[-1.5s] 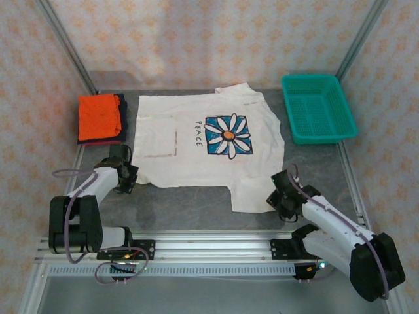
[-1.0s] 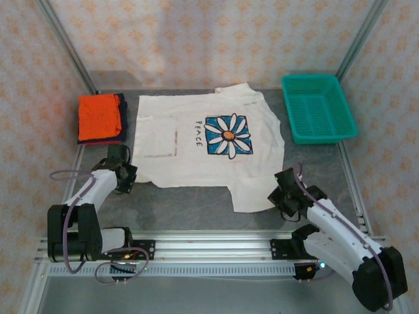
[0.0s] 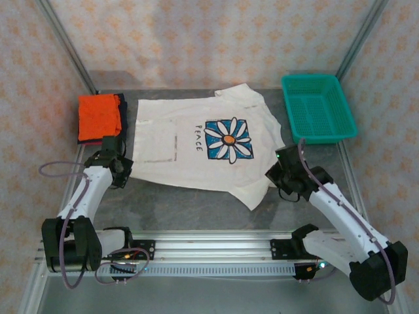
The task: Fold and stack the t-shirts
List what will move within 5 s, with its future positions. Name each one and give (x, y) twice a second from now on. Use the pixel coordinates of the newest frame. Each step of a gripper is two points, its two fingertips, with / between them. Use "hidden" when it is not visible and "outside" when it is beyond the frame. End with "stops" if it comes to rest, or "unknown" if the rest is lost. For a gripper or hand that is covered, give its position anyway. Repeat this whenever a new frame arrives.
white t-shirt with daisy print: (211, 145) (211, 141) (210, 137) (209, 134) (209, 132) (209, 131) stops
robot's left gripper: (126, 171)/(126, 171) (126, 168)/(126, 168) (126, 163)/(126, 163) (128, 158)/(128, 158) (129, 150)/(129, 150) (130, 146)/(130, 146) (131, 140)/(131, 140) (131, 137)/(131, 137) (133, 136)/(133, 136) stops
robot's right gripper: (270, 176)/(270, 176) (269, 153)/(269, 153) (266, 141)/(266, 141) (266, 131)/(266, 131) (264, 122)/(264, 122) (263, 116)/(263, 116) (266, 113)/(266, 113) (265, 111)/(265, 111) (264, 110)/(264, 110) (266, 109)/(266, 109) (265, 113)/(265, 113)

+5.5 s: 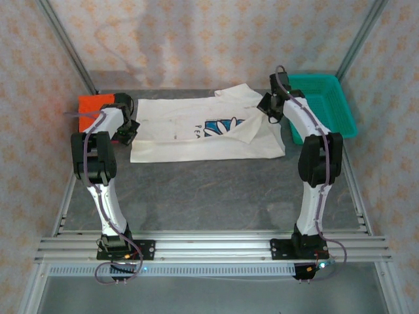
white t-shirt with daisy print: (209, 128) (209, 127) (208, 126) (208, 126) (208, 126) (208, 128) (207, 134) (206, 144) (205, 155) stops
robot's left gripper: (132, 136)/(132, 136) (132, 133)/(132, 133) (132, 132)/(132, 132) (130, 136)/(137, 125) (132, 133)/(147, 117) (146, 142)/(154, 134) (144, 152)/(153, 143) (140, 174)/(150, 164) (133, 181)/(150, 166) (126, 162)/(146, 148) (129, 161)/(149, 149)
robot's right gripper: (263, 109)/(263, 109) (263, 110)/(263, 110) (265, 111)/(265, 111) (264, 111)/(264, 111) (257, 106)/(268, 112) (256, 124)/(265, 128) (249, 142)/(257, 145) (256, 166)/(264, 170) (259, 168)/(273, 171) (240, 171)/(250, 171) (243, 172)/(243, 172)

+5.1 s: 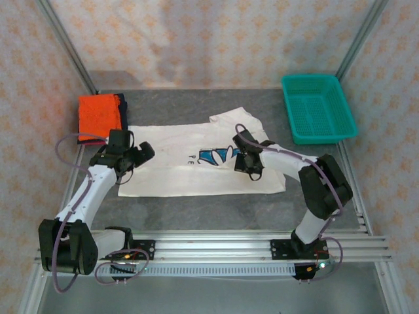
robot's left gripper: (129, 161)/(149, 149) (133, 162)/(153, 150) (135, 162)/(155, 151) (137, 163)/(157, 152) (138, 163)/(158, 152) (130, 177)/(148, 164) (133, 184)/(150, 169) (122, 157)/(140, 141) (125, 128)/(138, 119) (130, 130)/(139, 124) (129, 129)/(137, 123)
robot's right gripper: (242, 169)/(242, 169) (234, 148)/(234, 148) (229, 138)/(229, 138) (217, 136)/(222, 135) (232, 138)/(247, 137) (251, 153)/(260, 155) (260, 165)/(270, 169) (253, 148)/(265, 151) (233, 141)/(245, 142) (235, 144)/(247, 145) (236, 147)/(248, 148)

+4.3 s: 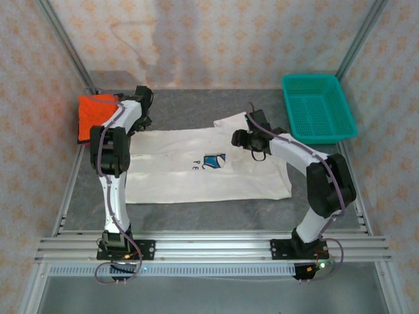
robot's left gripper: (131, 129)/(140, 123) (128, 128)/(136, 122) (132, 131)/(139, 127) (135, 129)/(135, 129) (134, 131)/(134, 131) (134, 131)/(134, 131) (134, 131)/(134, 131) (135, 131)/(135, 131) (135, 132)/(135, 132) (133, 126)/(133, 126) (130, 124)/(130, 124)
robot's right gripper: (233, 141)/(245, 142) (236, 147)/(248, 148) (236, 147)/(249, 148) (238, 145)/(250, 147) (244, 119)/(255, 120) (237, 112)/(248, 112) (238, 112)/(245, 112) (239, 111)/(239, 111) (240, 110)/(240, 110) (245, 104)/(245, 104) (250, 107)/(250, 107)

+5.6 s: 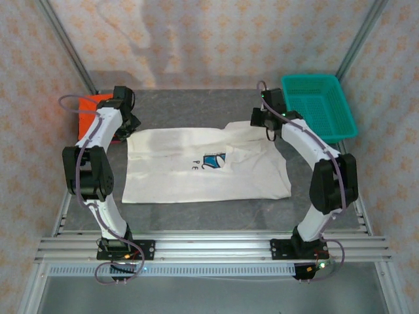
white t-shirt with daisy print: (208, 164) (208, 167) (207, 172) (205, 171) (205, 170) (206, 175) (207, 178) stops
robot's left gripper: (129, 130)/(129, 130) (126, 134)/(126, 134) (126, 144)/(126, 144) (125, 126)/(125, 126) (127, 129)/(127, 129) (125, 145)/(125, 145) (126, 155)/(126, 155) (125, 152)/(125, 152) (126, 154)/(126, 154) (126, 166)/(126, 166) (127, 177)/(127, 177)
robot's right gripper: (256, 116)/(256, 116) (261, 126)/(261, 126) (266, 136)/(266, 136) (264, 144)/(264, 144) (263, 141)/(263, 141) (265, 145)/(265, 145) (269, 156)/(269, 156) (270, 160)/(270, 160) (268, 164)/(268, 164) (269, 172)/(269, 172) (271, 180)/(271, 180)

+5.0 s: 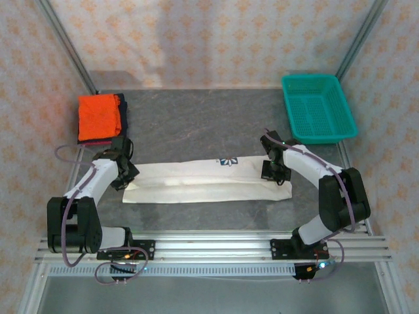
robot's left gripper: (127, 177)/(127, 177) (127, 178)/(127, 178) (126, 165)/(126, 165) (118, 190)/(135, 176) (138, 165)/(150, 156) (140, 177)/(151, 169) (140, 178)/(151, 170) (140, 178)/(151, 170) (143, 172)/(156, 164) (161, 182)/(173, 174) (155, 193)/(168, 183)
robot's right gripper: (271, 180)/(271, 180) (271, 185)/(271, 185) (269, 185)/(269, 185) (262, 181)/(276, 182) (245, 163)/(256, 163) (226, 166)/(235, 164) (201, 180)/(207, 178) (206, 195)/(211, 194) (210, 193)/(215, 191) (218, 181)/(223, 181) (230, 179)/(235, 179)

